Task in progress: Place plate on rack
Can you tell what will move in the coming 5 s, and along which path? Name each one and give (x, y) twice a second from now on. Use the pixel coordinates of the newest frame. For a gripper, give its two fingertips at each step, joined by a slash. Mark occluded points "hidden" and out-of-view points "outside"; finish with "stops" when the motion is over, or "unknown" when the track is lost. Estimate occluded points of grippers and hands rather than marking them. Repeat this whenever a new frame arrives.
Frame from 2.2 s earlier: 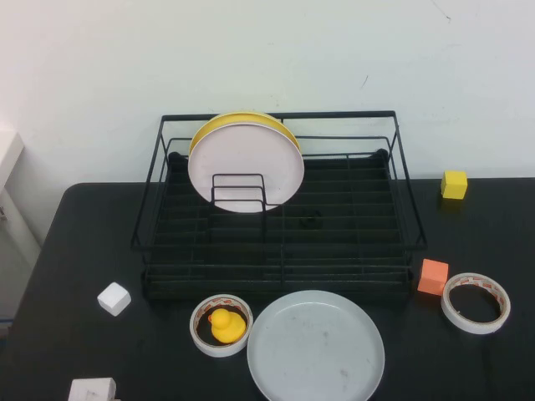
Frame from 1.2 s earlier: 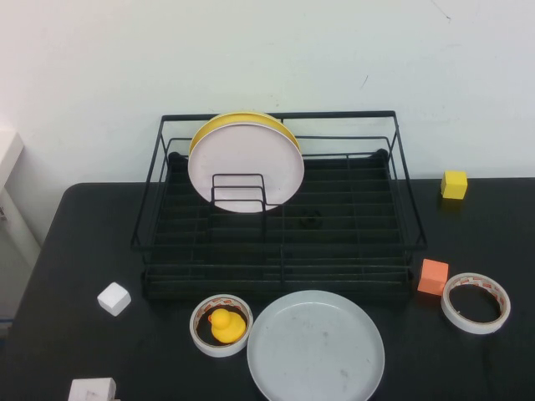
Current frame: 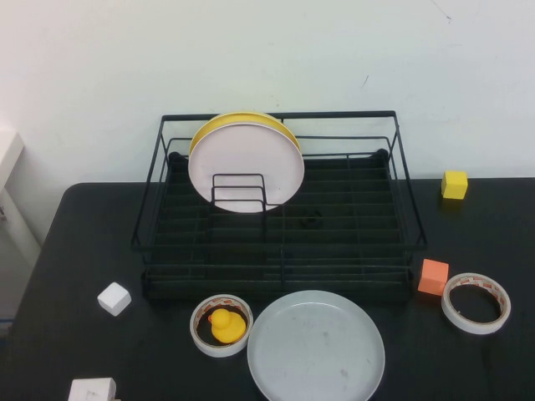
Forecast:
grey plate: (316, 349) (316, 349) (316, 349) (316, 349) (316, 349) (316, 349) (305, 349) (286, 349) (228, 362) (170, 354) (155, 337)
robot's left gripper: outside outside outside outside outside outside outside (0, 321)/(0, 321) outside/(59, 354) (37, 394)/(97, 366) (84, 382)/(98, 378)
robot's right gripper: outside outside outside (506, 328)/(506, 328) (424, 364)/(431, 364) (362, 366)/(394, 370) (359, 378)/(367, 378) (352, 372)/(353, 372) (302, 334)/(303, 334) (239, 320)/(239, 320) (230, 316)/(231, 316)

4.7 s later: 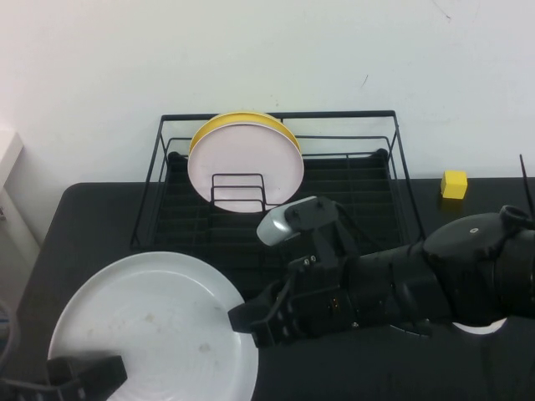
grey plate: (154, 343) (155, 333) (167, 259) (179, 186) (215, 128) (228, 142) (237, 173) (242, 179) stops
robot's left gripper: (54, 392)/(111, 369) (96, 371)/(105, 371) (92, 337)/(101, 342) (87, 188)/(97, 196) (165, 88)/(171, 97) (194, 122)/(197, 130) (215, 146)/(217, 153) (221, 143)/(232, 180) (191, 75)/(199, 84) (61, 24)/(61, 24) outside
robot's right gripper: (234, 319)/(234, 318) (229, 309)/(230, 308) (217, 262)/(241, 244) (327, 221)/(327, 220) (383, 295)/(383, 295) (383, 290)/(383, 290) (384, 289)/(384, 289) (383, 290)/(383, 290) (419, 328)/(419, 328) outside outside

